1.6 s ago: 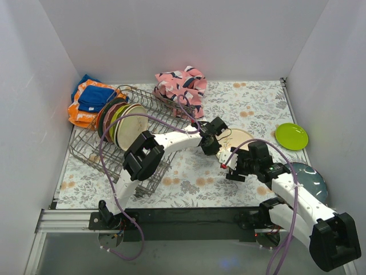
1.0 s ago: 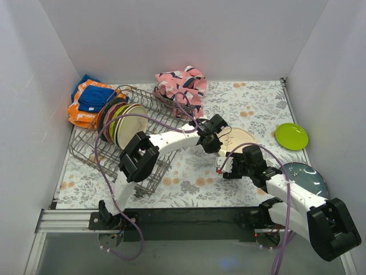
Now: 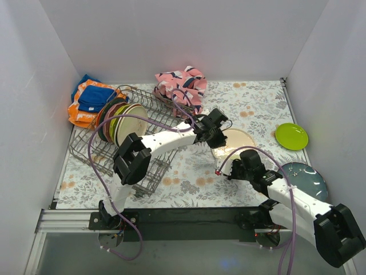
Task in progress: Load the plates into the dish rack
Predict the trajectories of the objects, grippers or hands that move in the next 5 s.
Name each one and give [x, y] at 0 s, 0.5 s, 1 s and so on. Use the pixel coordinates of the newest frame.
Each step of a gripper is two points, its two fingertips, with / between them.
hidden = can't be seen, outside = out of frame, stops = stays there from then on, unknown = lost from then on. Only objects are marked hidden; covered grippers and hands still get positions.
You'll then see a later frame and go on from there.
cream plate with twig pattern: [234, 146] [235, 148] [235, 148] [237, 148] [239, 148] [241, 147] [242, 145] [241, 144] [238, 143] [233, 143] [228, 143]
robot's left gripper: [224, 145]/[225, 145] [217, 153]/[221, 151] [215, 157]/[220, 154] [214, 158]/[216, 158] [215, 157]/[217, 156] [218, 155]/[219, 154] [220, 153]/[222, 152] [223, 145]/[225, 144] [213, 145]/[222, 138] [214, 145]/[224, 137] [212, 144]/[220, 138]
robot's right gripper: [231, 168]/[232, 165] [232, 168]/[235, 158] [239, 164]/[243, 155] [235, 169]/[238, 158] [235, 180]/[235, 163] [231, 172]/[232, 156] [234, 165]/[235, 154] [238, 154]/[238, 154] [236, 156]/[236, 155] [232, 153]/[232, 153] [228, 151]/[228, 151]

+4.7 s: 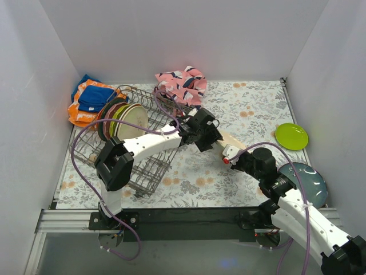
cream plate with twig pattern: [230, 143] [226, 142] [222, 141] [215, 140] [198, 134] [171, 123] [146, 121] [140, 124] [138, 127] stops
robot's left gripper: [211, 146]/[221, 139] [216, 139]/[218, 138] [211, 141]/[213, 139] [208, 136]/[211, 136] [195, 122]/[198, 123] [164, 110]/[168, 111] [141, 107]/[145, 108] [131, 112]/[134, 113] [132, 115]/[135, 116] [134, 121]/[137, 122] [135, 118]/[141, 120]
robot's right gripper: [230, 152]/[231, 151] [227, 152]/[227, 152] [220, 167]/[227, 148] [222, 155]/[233, 134] [229, 131]/[248, 117] [234, 125]/[254, 115] [235, 131]/[253, 122] [234, 134]/[251, 124] stops

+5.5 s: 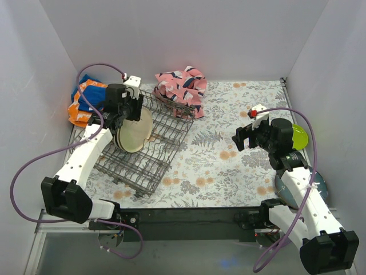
small lime green plate: [292, 136] [292, 136] [292, 136] [292, 136] [293, 136] [293, 135] hidden [255, 137] [241, 131] [232, 127] [229, 127]
robot's left gripper: [132, 109]/[140, 111] [124, 98]/[138, 100] [130, 117]/[145, 115] [144, 126]/[154, 120] [149, 128]/[158, 120] [152, 127]/[160, 119] [159, 129]/[166, 119] [175, 137]/[182, 127] [197, 136]/[206, 125] [208, 138]/[218, 127] [203, 139]/[213, 128]
robot's right gripper: [233, 136]/[250, 127] [235, 140]/[251, 130] [260, 136]/[276, 128] [279, 141]/[288, 135] [281, 145]/[287, 140] [283, 142]/[283, 142] [266, 142]/[266, 142] [250, 145]/[250, 145] [242, 144]/[242, 144] [232, 143]/[232, 143] [229, 142]/[229, 142]

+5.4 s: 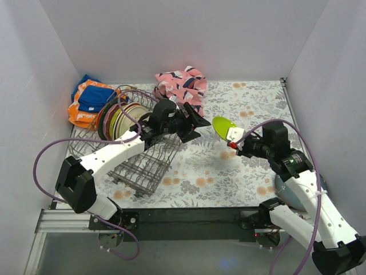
small lime green plate: [227, 130] [220, 133] [215, 130] [188, 127] [163, 131] [142, 136] stops
robot's left gripper: [200, 135]/[210, 124] [205, 135]/[213, 126] [206, 133]/[207, 132] [162, 120]/[164, 120] [133, 129]/[135, 129] [133, 128]/[134, 128] [138, 129]/[139, 130] [137, 132]/[144, 135] [130, 121]/[146, 125] [124, 119]/[142, 121] [127, 122]/[146, 120]
robot's right gripper: [229, 142]/[229, 142] [225, 145]/[225, 145] [219, 150]/[221, 141] [224, 154]/[231, 135] [226, 155]/[234, 137] [227, 155]/[235, 139] [227, 157]/[236, 140] [227, 157]/[236, 140] [229, 159]/[237, 143] [240, 166]/[250, 151] [251, 172]/[262, 159]

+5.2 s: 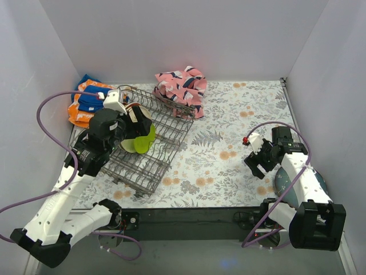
large dark teal plate: [301, 186] [301, 186] [301, 186] [301, 186] [301, 186] [302, 185] [303, 185] [304, 181] [301, 176] stops
robot's left gripper: [132, 122]/[151, 120] [140, 121]/[157, 119] [141, 122]/[158, 120] [144, 123]/[160, 121] [145, 123]/[161, 121] [147, 122]/[163, 120] [150, 123]/[166, 121] [151, 123]/[167, 121] [152, 124]/[168, 121] stops
robot's right gripper: [254, 174]/[264, 161] [256, 176]/[268, 163] [258, 180]/[270, 168] [261, 184]/[273, 173] [263, 186]/[277, 174] [268, 187]/[281, 176] [276, 188]/[289, 177] [282, 184]/[284, 182] [268, 174]/[268, 174] [243, 162]/[243, 162] [249, 160]/[249, 160]

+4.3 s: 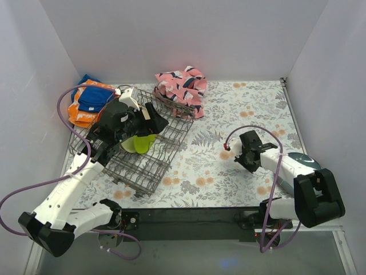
robot's left gripper: [152, 124]/[168, 121] [152, 123]/[168, 121] [157, 123]/[172, 121] [159, 123]/[173, 121] [160, 125]/[175, 122] [163, 127]/[178, 124] [166, 127]/[179, 124] [167, 129]/[180, 125] [173, 131]/[185, 127] [180, 138]/[192, 133] [200, 148]/[212, 144]
robot's right gripper: [251, 168]/[251, 168] [241, 160]/[241, 160] [264, 160]/[269, 155] [276, 159]/[282, 151] [289, 156]/[295, 151] [283, 176]/[286, 173] [274, 174]/[276, 171] [273, 174]/[275, 171] [277, 172]/[281, 168] [277, 171]/[283, 166] [277, 160]/[285, 154]

